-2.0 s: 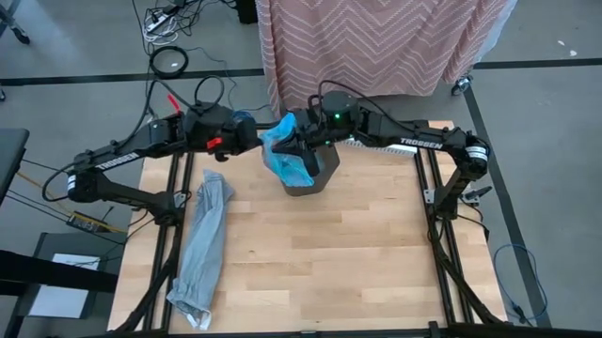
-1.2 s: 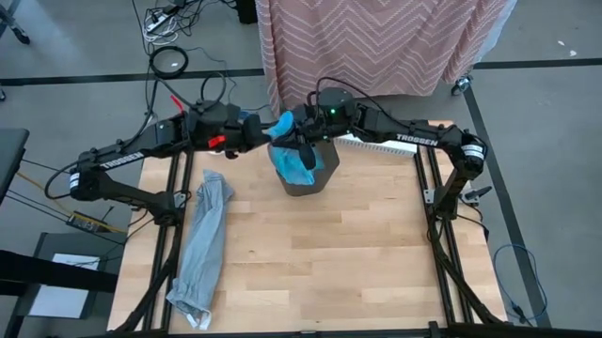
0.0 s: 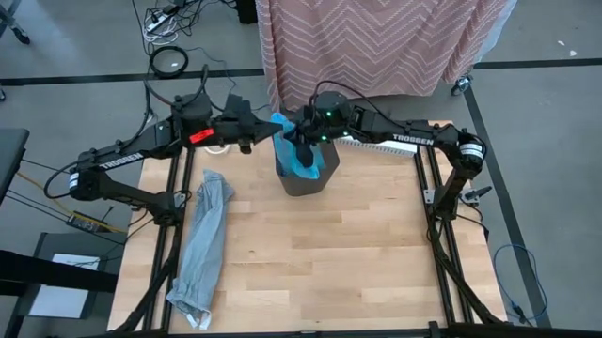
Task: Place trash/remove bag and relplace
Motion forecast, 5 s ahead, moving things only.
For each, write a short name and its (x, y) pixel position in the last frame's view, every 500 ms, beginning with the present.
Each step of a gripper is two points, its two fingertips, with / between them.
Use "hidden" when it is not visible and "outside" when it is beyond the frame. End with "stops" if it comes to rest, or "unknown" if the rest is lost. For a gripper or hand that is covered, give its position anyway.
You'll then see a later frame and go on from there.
robot's left gripper: (282, 127)/(282, 127) (281, 126)/(281, 126) (285, 123)/(285, 123) (283, 118)/(283, 118) (284, 124)/(284, 124) (284, 118)/(284, 118) (288, 112)/(288, 112) (289, 105)/(289, 105) (289, 109)/(289, 109) (290, 111)/(290, 111) (299, 102)/(299, 102)
robot's right gripper: (279, 141)/(279, 141) (284, 130)/(284, 130) (282, 126)/(282, 126) (282, 128)/(282, 128) (282, 130)/(282, 130) (282, 130)/(282, 130) (283, 129)/(283, 129) (286, 123)/(286, 123) stops

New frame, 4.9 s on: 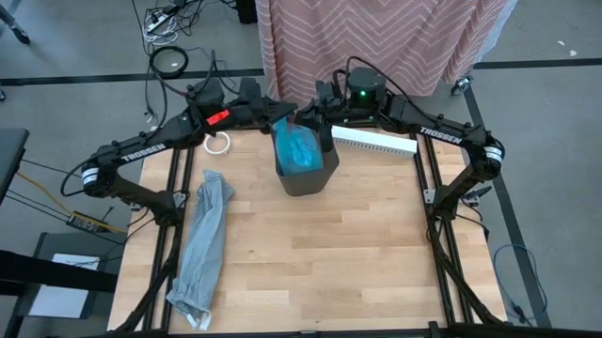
blue drawstring trash bag: (298, 146) (302, 146) (302, 147) (301, 145) (302, 141) (303, 137) stops
robot's left gripper: (296, 105)/(296, 105) (301, 102)/(301, 102) (301, 106)/(301, 106) (299, 103)/(299, 103) (298, 100)/(298, 100) (302, 103)/(302, 103) (299, 88)/(299, 88) (311, 92)/(311, 92) (318, 96)/(318, 96) (318, 99)/(318, 99) (319, 105)/(319, 105)
robot's right gripper: (288, 119)/(288, 119) (290, 123)/(290, 123) (290, 128)/(290, 128) (292, 125)/(292, 125) (312, 107)/(312, 107) (322, 79)/(322, 79) (309, 82)/(309, 82) (310, 77)/(310, 77) (307, 83)/(307, 83) (306, 86)/(306, 86) (311, 73)/(311, 73)

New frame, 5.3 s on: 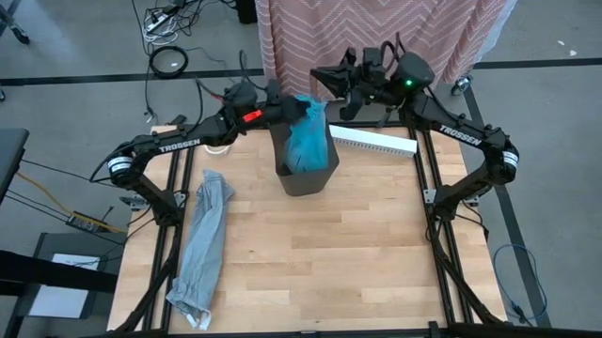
blue drawstring trash bag: (307, 136) (307, 138) (309, 138) (311, 136) (312, 136) (320, 128) (332, 113) (345, 98) (357, 100) (366, 119) (374, 141)
robot's left gripper: (320, 103)/(320, 103) (318, 94)/(318, 94) (324, 102)/(324, 102) (329, 111)/(329, 111) (326, 103)/(326, 103) (310, 74)/(310, 74) (298, 16)/(297, 16) outside outside (361, 49)/(361, 49) (395, 99)/(395, 99)
robot's right gripper: (313, 69)/(313, 69) (309, 75)/(309, 75) (312, 67)/(312, 67) (318, 55)/(318, 55) (319, 52)/(319, 52) (320, 54)/(320, 54) (364, 16)/(364, 16) outside outside (401, 9)/(401, 9) (415, 59)/(415, 59)

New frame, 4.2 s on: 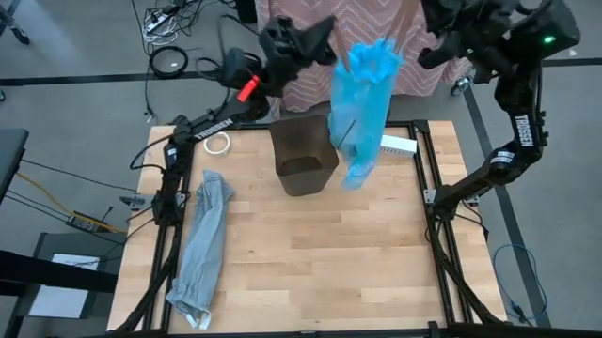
blue drawstring trash bag: (361, 106) (370, 128) (378, 150) (386, 165) (386, 170) (384, 174) (383, 175) (386, 179) (389, 186) (390, 191) (392, 196)
dark trash bin: (304, 156) (304, 156) (304, 156) (304, 156) (298, 155) (288, 155) stops
robot's left gripper: (331, 18)/(331, 18) (376, 66)/(376, 66) (401, 116)/(401, 116) (395, 139)/(395, 139) (377, 153)/(377, 153) (362, 160)/(362, 160) (357, 164)/(358, 164) (359, 174)/(360, 175) (365, 177)/(365, 180) (355, 180)/(355, 182) (352, 181)/(352, 182)
robot's right gripper: outside (409, 27)/(409, 27) (418, 77)/(418, 77) (406, 97)/(406, 97) (410, 117)/(410, 117) (409, 146)/(409, 146) (392, 145)/(400, 141) (388, 142)/(403, 135) (384, 139)/(398, 132) (379, 133)/(393, 126) (363, 121)/(374, 116)

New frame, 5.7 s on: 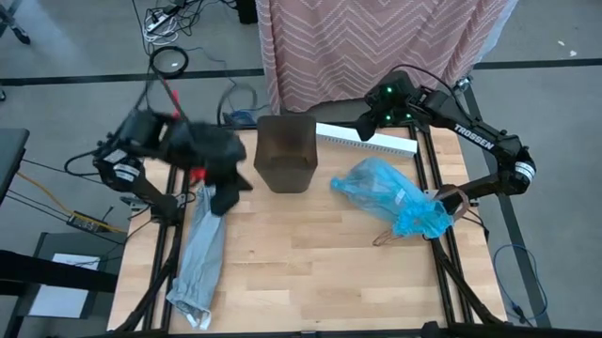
grey trash bag: (202, 248) (202, 248) (203, 248) (205, 247) (207, 244) (215, 227) (232, 204) (235, 161) (235, 112) (253, 88) (257, 77)
robot's left gripper: (252, 188)/(252, 189) (220, 273)/(220, 275) (200, 321)/(199, 327) (199, 301)/(196, 314) (199, 296)/(197, 306) (213, 282)/(213, 283) (248, 224)/(248, 224) (248, 136)/(248, 136) (217, 73)/(217, 73) (238, 57)/(238, 57) (234, 44)/(234, 44)
robot's right gripper: (351, 125)/(360, 119) (350, 125)/(358, 118) (348, 126)/(357, 117) (344, 132)/(353, 123) (343, 133)/(352, 125) (344, 130)/(353, 123) (345, 129)/(354, 122) (334, 125)/(342, 117) (316, 96)/(322, 84) (294, 93)/(299, 76) (293, 95)/(300, 77)

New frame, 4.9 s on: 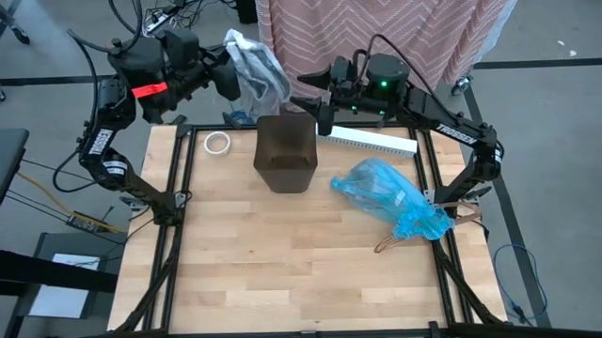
grey trash bag: (256, 77) (260, 77) (264, 75) (263, 76) (261, 78) (262, 78) (263, 79) (268, 77) (285, 56) (303, 68) (285, 91)
robot's left gripper: (234, 44)/(234, 44) (247, 43)/(247, 43) (254, 44)/(254, 44) (253, 43)/(253, 43) (253, 43)/(253, 43) (254, 45)/(254, 45) (255, 48)/(255, 48) (260, 52)/(261, 52) (247, 12)/(247, 12) (253, 15)/(253, 15) (265, 62)/(265, 62)
robot's right gripper: (292, 97)/(298, 78) (293, 94)/(300, 76) (300, 77)/(304, 70) (300, 76)/(301, 75) (297, 87)/(303, 72) (298, 82)/(304, 68) (300, 74)/(307, 61) (305, 67)/(305, 67) (349, 54)/(349, 54) (375, 54)/(375, 54) (336, 84)/(336, 84)

